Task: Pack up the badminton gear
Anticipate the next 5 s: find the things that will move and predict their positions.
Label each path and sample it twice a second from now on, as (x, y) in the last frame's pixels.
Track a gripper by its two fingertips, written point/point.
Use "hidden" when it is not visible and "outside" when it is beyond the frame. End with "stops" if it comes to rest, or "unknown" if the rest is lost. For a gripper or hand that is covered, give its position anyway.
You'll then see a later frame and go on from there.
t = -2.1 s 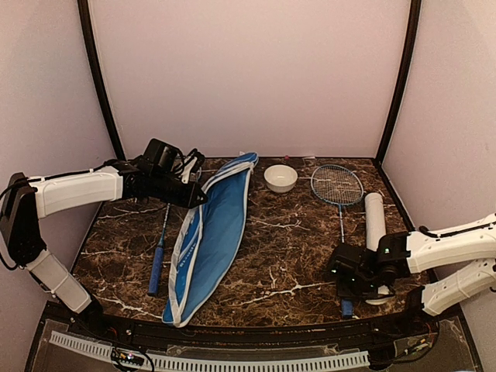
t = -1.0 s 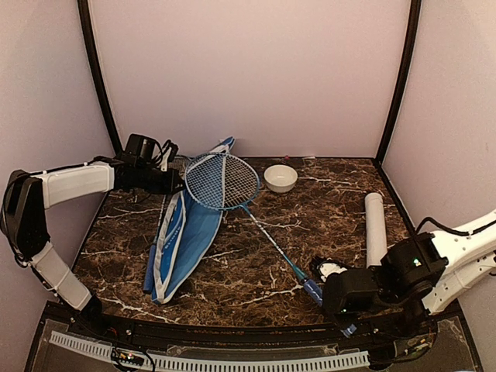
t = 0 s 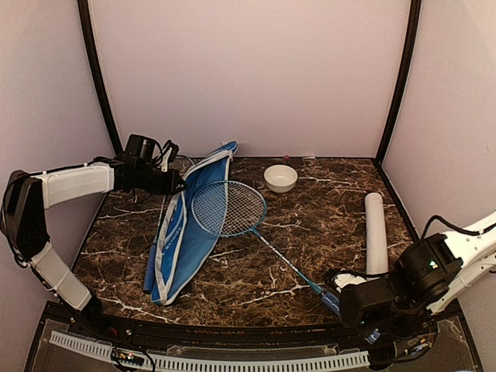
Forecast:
blue racket bag: (191, 222) (193, 223) (195, 225) (198, 225) (199, 225) (197, 216) (203, 215) (230, 226) (226, 236) stops
blue badminton racket: (272, 248) (266, 240) (257, 232) (241, 223) (223, 215) (211, 204) (218, 204) (249, 215) (243, 227) stops
robot's left gripper: (185, 187)/(186, 187) (188, 188)/(189, 188) (196, 191)/(197, 191) (206, 197)/(207, 197) (214, 202)/(215, 202) (214, 197)/(215, 198) (217, 197)/(218, 197) (255, 211)/(256, 211) (242, 224)/(244, 225) (234, 244)/(248, 248) (234, 254)/(245, 257)
robot's right gripper: (344, 321)/(350, 314) (337, 314)/(344, 307) (322, 302)/(329, 296) (301, 294)/(308, 288) (262, 283)/(269, 279) (241, 274)/(249, 270) (240, 276)/(248, 272) (285, 286)/(293, 283) (273, 294)/(281, 291) (268, 289)/(276, 286) (265, 288)/(273, 286)

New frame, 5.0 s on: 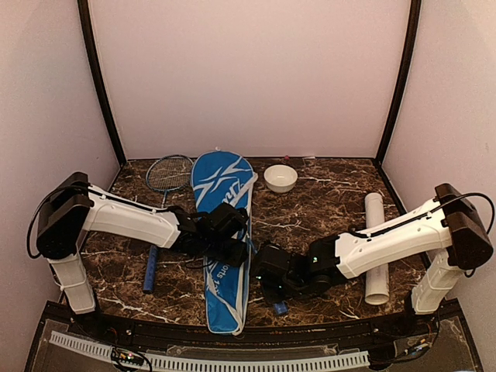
blue racket bag: (224, 233) (223, 234) (219, 235) (215, 238) (216, 242) (214, 244) (207, 245) (204, 246) (203, 245) stops
blue badminton racket: (242, 226) (240, 226) (237, 228) (231, 231) (231, 236) (229, 237) (220, 239) (214, 239) (209, 238) stops
robot's left gripper: (235, 253)/(246, 257) (230, 256)/(241, 260) (233, 259)/(233, 259) (232, 257)/(232, 258) (231, 259)/(232, 259) (228, 258)/(228, 258) (228, 259)/(228, 259) (227, 259)/(228, 259) (228, 254)/(228, 255) (226, 246)/(227, 246) (226, 248)/(226, 248)
robot's right gripper: (266, 288)/(274, 286) (265, 288)/(273, 286) (259, 289)/(267, 286) (250, 291)/(261, 289) (248, 291)/(265, 288) (249, 298)/(260, 295) (245, 297)/(251, 296) (238, 295)/(243, 294) (232, 294)/(238, 293) (231, 294)/(237, 294) (228, 291)/(234, 291)

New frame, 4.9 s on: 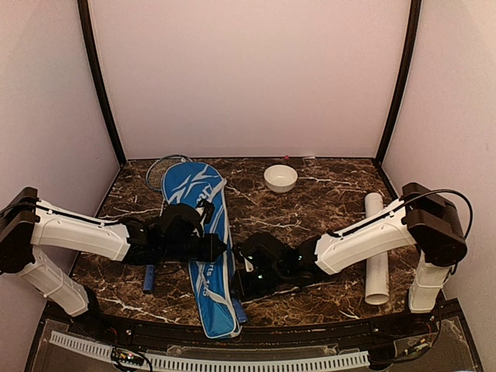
blue racket bag: (201, 242) (203, 243) (204, 245) (205, 246) (205, 246) (205, 246) (207, 247) (238, 232) (243, 236) (243, 240) (242, 240)
blue badminton racket: (208, 235) (210, 236) (211, 238) (212, 240) (212, 240) (212, 240) (215, 240) (237, 225) (238, 229) (243, 235) (242, 236)
robot's left gripper: (226, 249)/(226, 249) (225, 247)/(225, 247) (220, 248)/(221, 248) (219, 250)/(219, 250) (218, 251)/(219, 251) (218, 251)/(219, 251) (217, 251)/(218, 251) (219, 244)/(219, 244) (219, 250)/(228, 249) (213, 261)/(235, 261) (211, 278)/(236, 282)
robot's right gripper: (228, 291)/(234, 291) (225, 290)/(231, 289) (223, 278)/(234, 277) (232, 248)/(246, 247) (225, 252)/(235, 251) (228, 253)/(239, 251) (233, 251)/(234, 251) (257, 218)/(257, 218) (262, 228)/(263, 228) (260, 231)/(261, 231) (259, 232)/(260, 232)

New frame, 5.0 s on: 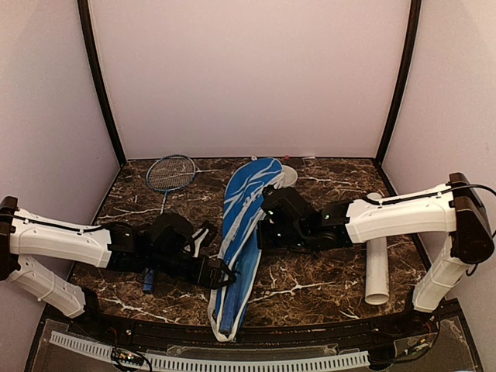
blue badminton racket with lettered grip: (161, 213) (161, 213) (161, 213) (161, 213) (161, 213) (161, 213) (161, 213) (161, 213) (161, 213) (161, 208) (177, 190)
robot's left gripper: (211, 276)/(235, 280) (211, 295)/(234, 298) (213, 301)/(233, 305) (211, 296)/(232, 301) (211, 250)/(238, 259) (148, 230)/(171, 227) (141, 256)/(161, 252) (144, 261)/(158, 259) (146, 263)/(158, 261) (148, 261)/(156, 261) (158, 246)/(165, 244)
robot's right gripper: (260, 232)/(260, 232) (258, 232)/(259, 232) (256, 233)/(256, 233) (255, 233)/(256, 233) (256, 234)/(256, 234) (260, 244)/(261, 243) (261, 249)/(262, 249) (261, 252)/(261, 252) (259, 252)/(260, 252) (261, 256)/(269, 256) (265, 236)/(282, 238)

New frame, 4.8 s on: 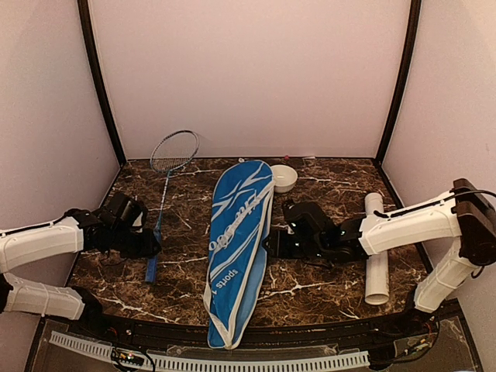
blue badminton racket with lettered grip: (164, 198) (205, 173) (233, 165) (234, 167) (228, 160) (253, 157) (299, 165) (322, 184) (324, 190) (324, 190) (323, 194)
robot's left gripper: (153, 250)/(160, 249) (189, 239)/(196, 239) (218, 238)/(226, 238) (221, 240)/(229, 240) (222, 238)/(229, 238) (210, 231)/(232, 234) (216, 232)/(238, 237) (236, 244)/(257, 252) (240, 250)/(260, 260) (240, 253)/(252, 260) (239, 252)/(240, 252)
robot's right gripper: (264, 243)/(280, 244) (248, 221)/(266, 224) (220, 219)/(235, 220) (214, 225)/(225, 225) (214, 222)/(220, 222) (240, 222)/(247, 222) (287, 230)/(293, 231) (310, 247)/(316, 248) (310, 250)/(316, 251) (310, 249)/(316, 250) (310, 254)/(316, 255)

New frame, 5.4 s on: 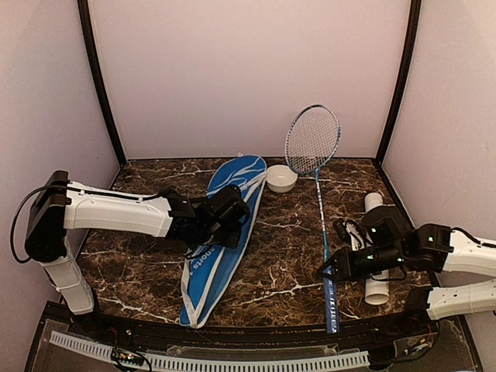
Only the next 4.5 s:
blue racket bag: (223, 236) (220, 231) (203, 227) (198, 225) (199, 228) (203, 229) (208, 229) stops
blue badminton racket: hidden hidden (198, 216) (197, 216) (198, 218) (200, 220) (204, 221) stops
blue badminton racket with lettered grip: (321, 207) (306, 232) (286, 246) (282, 270) (275, 270) (264, 261) (253, 250) (240, 239) (230, 233) (223, 230)
robot's left gripper: (229, 230)/(230, 231) (220, 216)/(221, 216) (196, 202)/(197, 202) (189, 197)/(190, 197) (192, 198)/(192, 198) (196, 202)/(197, 202) (198, 204)/(199, 205) (199, 205)/(199, 205) (200, 205)/(200, 205) (203, 209)/(203, 209)
robot's right gripper: (319, 272)/(324, 272) (322, 302)/(325, 302) (322, 319)/(323, 319) (338, 342)/(338, 342) (317, 336)/(318, 338) (292, 326)/(294, 328) (263, 304)/(265, 307) (248, 288)/(251, 291) (228, 280)/(231, 283) (225, 277)/(230, 279)

